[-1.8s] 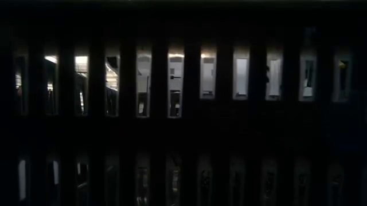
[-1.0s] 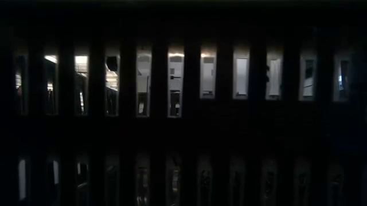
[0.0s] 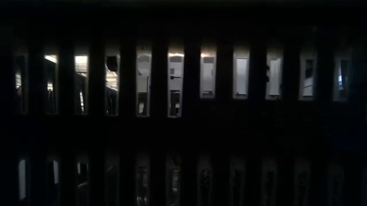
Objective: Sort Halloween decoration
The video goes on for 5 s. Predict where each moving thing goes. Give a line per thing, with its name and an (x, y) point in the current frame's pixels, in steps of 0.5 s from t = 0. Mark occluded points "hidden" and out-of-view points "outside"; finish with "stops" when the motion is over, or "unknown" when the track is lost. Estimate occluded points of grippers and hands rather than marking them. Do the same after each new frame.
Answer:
black slotted plastic crate: (183, 103) (183, 103) (183, 103) (175, 103) (161, 103) stops

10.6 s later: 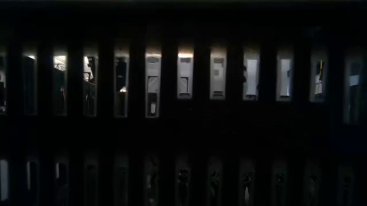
black slotted plastic crate: (161, 103) (161, 103) (161, 103) (174, 103) (185, 103) stops

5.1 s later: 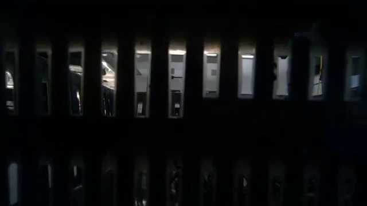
black slotted plastic crate: (185, 103) (185, 103) (200, 103) (209, 103) (209, 103) (209, 103) (210, 103) (209, 103) (208, 103) (208, 103) (187, 103)

